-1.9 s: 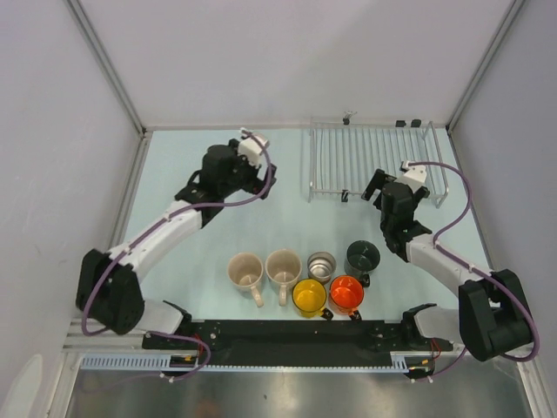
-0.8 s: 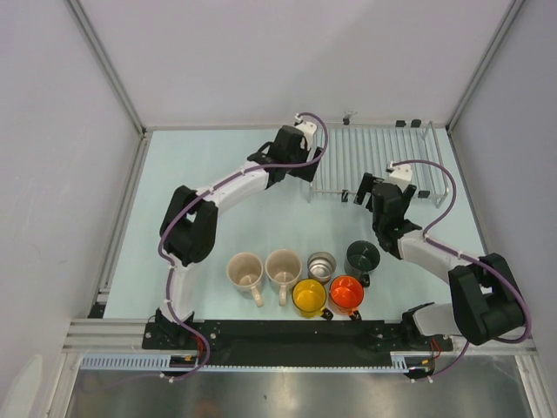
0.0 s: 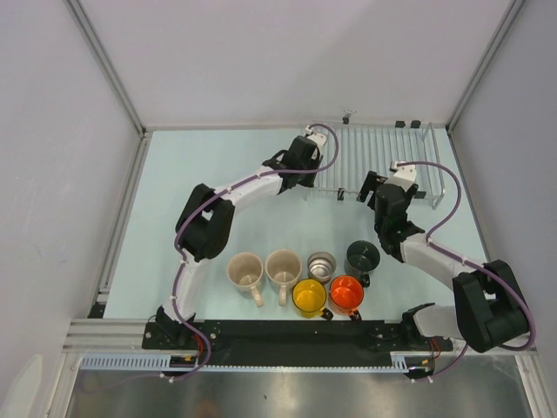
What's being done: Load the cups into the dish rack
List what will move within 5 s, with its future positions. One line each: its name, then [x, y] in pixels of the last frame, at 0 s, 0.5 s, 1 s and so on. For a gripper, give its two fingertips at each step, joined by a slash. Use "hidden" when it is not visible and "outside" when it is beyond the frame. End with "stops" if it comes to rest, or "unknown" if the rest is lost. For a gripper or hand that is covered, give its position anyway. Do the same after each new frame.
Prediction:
metal wire dish rack: [373, 162] [359, 172] [343, 182] [328, 185] [317, 184] [312, 182] [303, 184] [305, 183] [305, 190] [304, 198] [304, 199]
robot's left gripper: [308, 176]/[313, 178] [291, 180]/[294, 181] [269, 186]/[271, 187] [256, 191]/[258, 191] [241, 196]/[243, 197] [240, 200]/[241, 201] [234, 212]/[235, 213] [233, 207]/[235, 208] [232, 217]/[233, 217] [231, 225]/[232, 225] [222, 222]/[242, 234]
robot's right gripper: [368, 184]/[394, 191] [383, 182]/[409, 194] [403, 188]/[427, 204] [394, 190]/[411, 199] [378, 179]/[386, 182] [374, 177]/[382, 178] [361, 168]/[369, 168] [366, 172]/[373, 173] [368, 181]/[375, 182] [366, 189]/[377, 191] [362, 194]/[382, 196]

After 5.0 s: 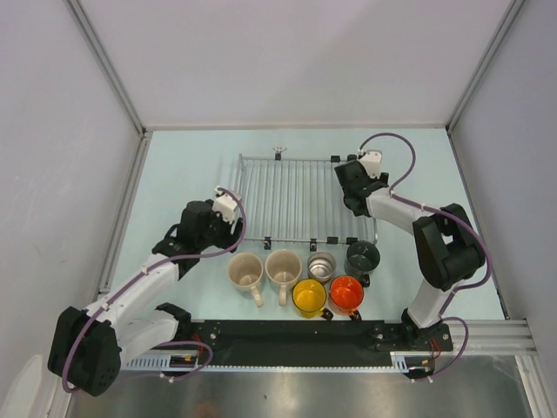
cream mug with red pattern: [245, 273] [245, 273] [245, 273] [245, 273] [245, 273] [245, 273] [246, 275] [283, 228] [317, 185] [314, 187] [308, 185]
robot's left gripper: [223, 223]/[242, 234] [198, 194]/[220, 204] [190, 202]/[220, 219] [171, 205]/[204, 215] [168, 205]/[201, 214] [164, 207]/[197, 213] [155, 204]/[189, 207] [148, 193]/[182, 194] [192, 180]/[215, 195] [230, 190]/[233, 201] [266, 201]/[265, 210]
robot's right gripper: [363, 194]/[382, 197] [347, 173]/[369, 176] [265, 252]/[286, 238] [231, 307]/[245, 288] [215, 305]/[228, 286] [234, 284]/[247, 269] [237, 283]/[238, 281] [240, 264]/[242, 261] [338, 166]/[339, 165] [325, 177]/[325, 176] [306, 185]/[306, 186]

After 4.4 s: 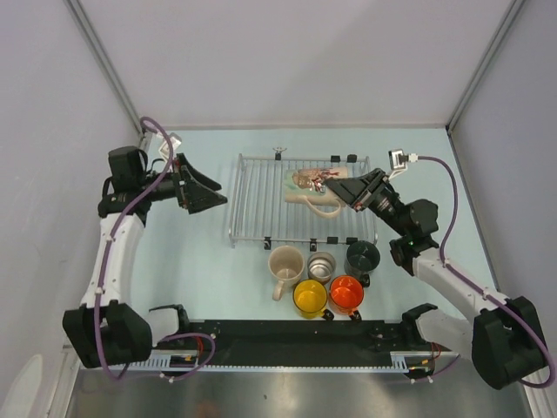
cream mug with red pattern: [316, 187] [310, 186] [304, 184] [298, 183] [297, 184] [295, 187] [286, 194] [277, 201] [275, 199] [269, 195] [267, 187]
robot's left gripper: [221, 187]/[227, 198] [262, 204]/[261, 212] [268, 196]/[270, 204] [269, 202]/[271, 210] [269, 204]/[266, 216] [271, 206]/[269, 215] [270, 205]/[269, 214] [268, 204]/[269, 210] [264, 199]/[266, 204] [254, 192]/[259, 197] [244, 171]/[262, 181]
robot's right gripper: [326, 179]/[326, 179] [310, 183]/[310, 183] [301, 182]/[301, 182] [310, 175]/[309, 175] [308, 176]/[308, 176] [306, 179]/[305, 179] [290, 190]/[290, 190] [283, 195]/[283, 194] [280, 192]/[280, 192] [300, 181]/[300, 182] [313, 181]/[316, 177]

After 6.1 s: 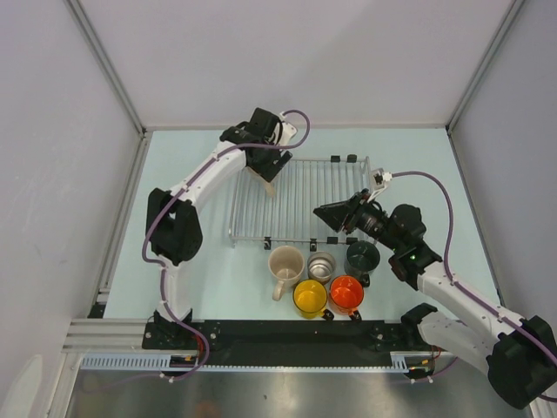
cream mug with blue pattern: [285, 267] [285, 267] [285, 267] [285, 267] [286, 267] [288, 265] [288, 265] [288, 266] [281, 267] [261, 244] [262, 214]
robot's left gripper: [252, 161]/[270, 176] [249, 158]/[270, 176] [249, 144]/[271, 162] [245, 154]/[268, 172] [251, 235]/[264, 263] [255, 234]/[268, 262] [269, 234]/[281, 260] [278, 245]/[284, 257] [285, 258]/[285, 259] [264, 234]/[265, 236] [259, 201]/[259, 202]
robot's right gripper: [315, 209]/[320, 207] [314, 211]/[320, 209] [313, 214]/[319, 211] [315, 213]/[320, 210] [329, 205]/[336, 204] [329, 206]/[335, 206] [328, 207]/[335, 206] [331, 205]/[337, 205] [333, 203]/[339, 203] [328, 206]/[337, 206] [317, 227]/[316, 220]

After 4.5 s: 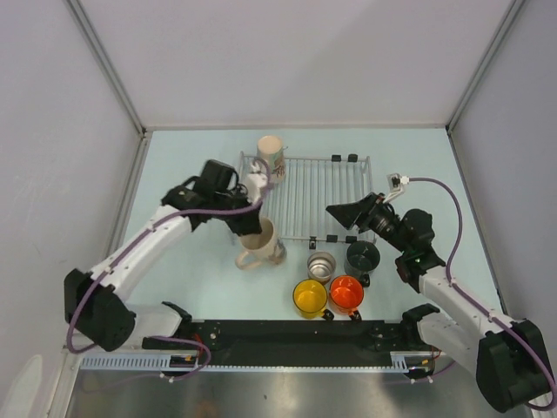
cream mug with blue pattern: [260, 243] [263, 213] [267, 207] [268, 206] [267, 209] [268, 209] [273, 206] [291, 192] [293, 164] [315, 175] [329, 157]
robot's left gripper: [260, 229]/[261, 230] [260, 200]/[260, 201] [265, 193]/[265, 194] [265, 191]/[265, 192] [266, 197]/[266, 198] [267, 198]/[267, 198] [268, 197]/[268, 197] [264, 195]/[267, 200] [230, 181]/[240, 188] [227, 207]/[236, 212] [225, 212]/[233, 217]
robot's right gripper: [328, 207]/[337, 206] [314, 230]/[313, 224] [283, 244]/[284, 238] [281, 250]/[280, 236] [281, 233]/[280, 217] [267, 228]/[266, 212] [271, 223]/[269, 211] [289, 203]/[289, 197] [289, 173]/[305, 167] [305, 180]/[330, 178] [316, 161]/[343, 160]

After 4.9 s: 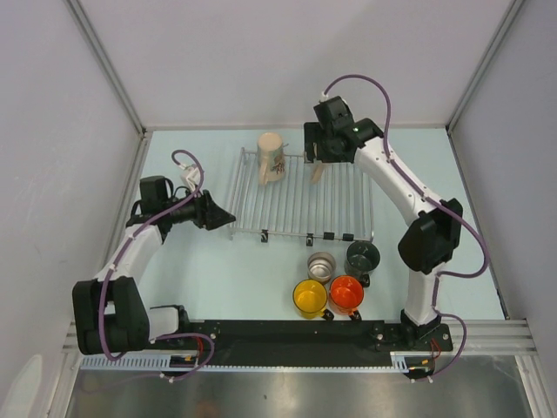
cream mug with blue pattern: [324, 155] [341, 163] [348, 168] stops
robot's right gripper: [312, 159]/[339, 158] [331, 170]/[357, 169] [338, 176]/[364, 176] [336, 172]/[362, 173] [335, 169]/[361, 169] [334, 157]/[364, 155] [321, 213]/[356, 202] [348, 274]/[374, 267] [343, 259]/[365, 256] [345, 258]/[354, 256] [345, 259]/[345, 259]

